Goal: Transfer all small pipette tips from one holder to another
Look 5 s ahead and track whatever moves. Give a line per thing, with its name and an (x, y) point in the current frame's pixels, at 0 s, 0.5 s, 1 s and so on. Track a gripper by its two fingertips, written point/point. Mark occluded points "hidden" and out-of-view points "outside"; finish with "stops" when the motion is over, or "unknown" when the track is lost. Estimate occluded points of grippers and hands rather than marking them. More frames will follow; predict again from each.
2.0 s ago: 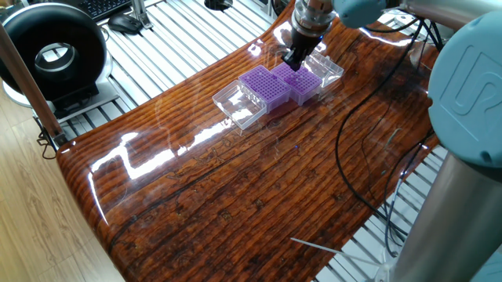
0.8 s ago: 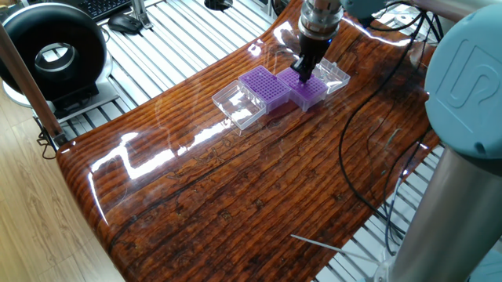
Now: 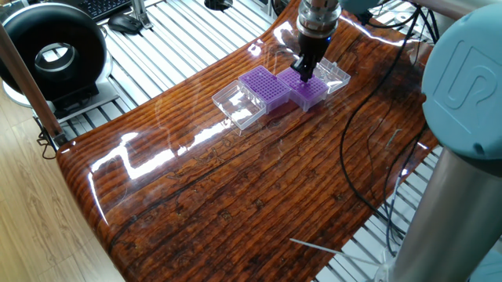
small clear pipette tip: (304, 84) (304, 84) (303, 84) (298, 82) (298, 82) (298, 82) (270, 76) (269, 76) (262, 75) stops
gripper: (303, 81)/(308, 77) (299, 79)/(304, 75) (293, 77)/(298, 73) (282, 74)/(288, 70) (275, 73)/(280, 69) (269, 72)/(275, 67) (266, 72)/(271, 67) (263, 71)/(268, 66) (260, 71)/(265, 66) stops

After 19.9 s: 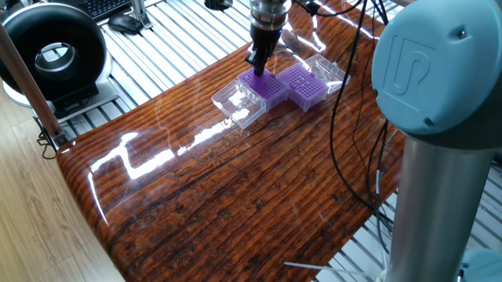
gripper: (257, 72)/(257, 72) (259, 68)/(259, 68) (261, 65)/(261, 65) (264, 61)/(264, 61) (272, 58)/(273, 58) (284, 60)/(284, 60) (290, 66)/(291, 65) (293, 70)/(293, 69) (294, 72)/(294, 72) stops

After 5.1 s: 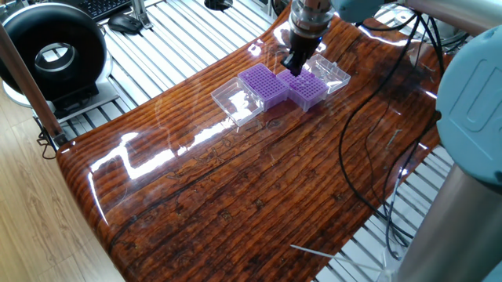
small clear pipette tip: (296, 81) (295, 84) (296, 85) (296, 85) (296, 85) (284, 82) (284, 82) (258, 75) (253, 75) (253, 75) (246, 76)
gripper: (295, 75)/(295, 75) (293, 75)/(294, 75) (292, 78)/(294, 77) (294, 81)/(297, 78) (295, 83)/(299, 78) (294, 82)/(298, 77) (285, 79)/(290, 75) (270, 74)/(275, 69) (257, 71)/(263, 66) (249, 71)/(255, 65) (245, 72)/(250, 67)

